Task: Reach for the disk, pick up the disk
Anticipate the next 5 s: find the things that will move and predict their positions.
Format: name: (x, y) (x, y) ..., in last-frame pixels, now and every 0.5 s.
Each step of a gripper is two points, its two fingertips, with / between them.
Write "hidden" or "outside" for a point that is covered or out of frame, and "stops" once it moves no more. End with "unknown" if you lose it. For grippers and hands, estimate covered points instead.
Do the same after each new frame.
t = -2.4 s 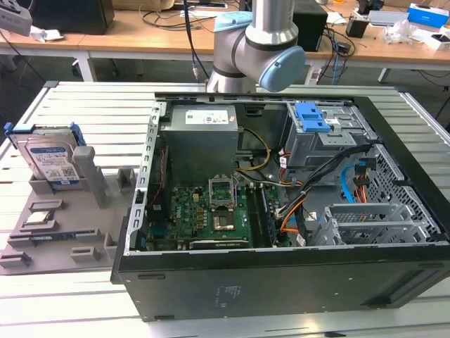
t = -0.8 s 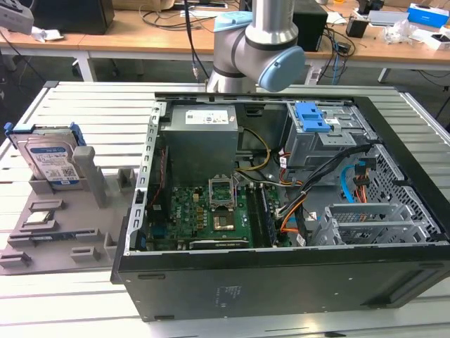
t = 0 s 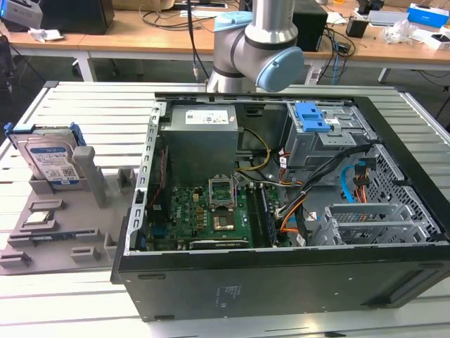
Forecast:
black robot gripper: (0, 118)/(11, 104) (3, 120)/(15, 106) (6, 122)/(19, 108) (9, 124)/(22, 109) (12, 125)/(25, 111) (14, 127)/(26, 112) (15, 128)/(28, 113) (16, 129)/(29, 114) (18, 131)/(31, 116) (22, 134)/(34, 119) (25, 136)/(36, 122)

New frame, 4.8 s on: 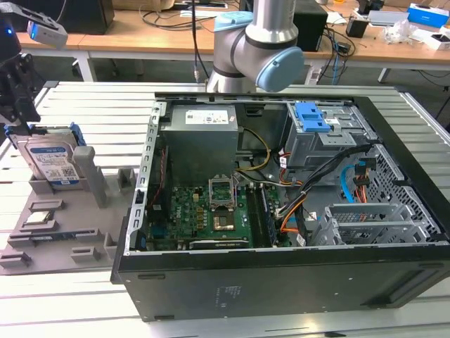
black robot gripper: (25, 135)/(36, 121) (26, 137)/(37, 123) (27, 138)/(38, 125) (28, 141)/(40, 128) (30, 144)/(41, 132) (32, 147)/(43, 135) (35, 151)/(46, 138) (38, 154)/(48, 141) (39, 155)/(49, 142) stops

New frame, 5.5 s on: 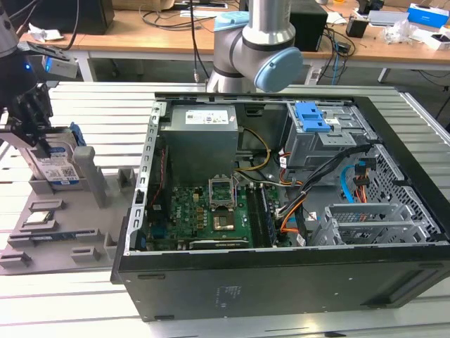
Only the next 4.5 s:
black robot gripper: (43, 157)/(53, 144) (42, 157)/(51, 146) (41, 157)/(48, 148) (40, 157)/(47, 148) (40, 156)/(46, 149) (39, 156)/(46, 148) (39, 156)/(45, 148) stops

